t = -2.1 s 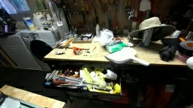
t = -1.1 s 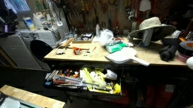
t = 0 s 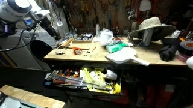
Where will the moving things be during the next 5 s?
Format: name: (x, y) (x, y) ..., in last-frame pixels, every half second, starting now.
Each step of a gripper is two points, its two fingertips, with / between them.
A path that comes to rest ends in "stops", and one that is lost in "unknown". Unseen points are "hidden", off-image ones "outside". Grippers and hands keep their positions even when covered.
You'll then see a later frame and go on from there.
orange tape measure: (77, 51) (77, 51) (77, 51) (77, 51) (77, 51) (77, 51) (76, 51) (75, 50) (73, 45) (71, 40) (69, 37)
gripper: (58, 39)/(58, 36) (61, 42)/(62, 40) (63, 45)/(65, 42) (66, 49)/(70, 45) (69, 51)/(73, 47) (71, 52)/(75, 48) (73, 51)/(75, 49) (74, 50)/(74, 49) (74, 43)/(74, 43) (67, 38)/(67, 37) (66, 38)/(66, 38)

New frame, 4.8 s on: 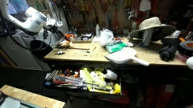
gripper: (66, 38)/(66, 38) (65, 37)/(65, 37) (64, 37)/(63, 36) (65, 38)/(65, 38) (66, 39)/(65, 39) (68, 40)/(67, 40) (69, 37)/(65, 38) (70, 34)/(64, 34) (75, 34)/(70, 34) (79, 36)/(75, 36) (75, 41)/(71, 40)

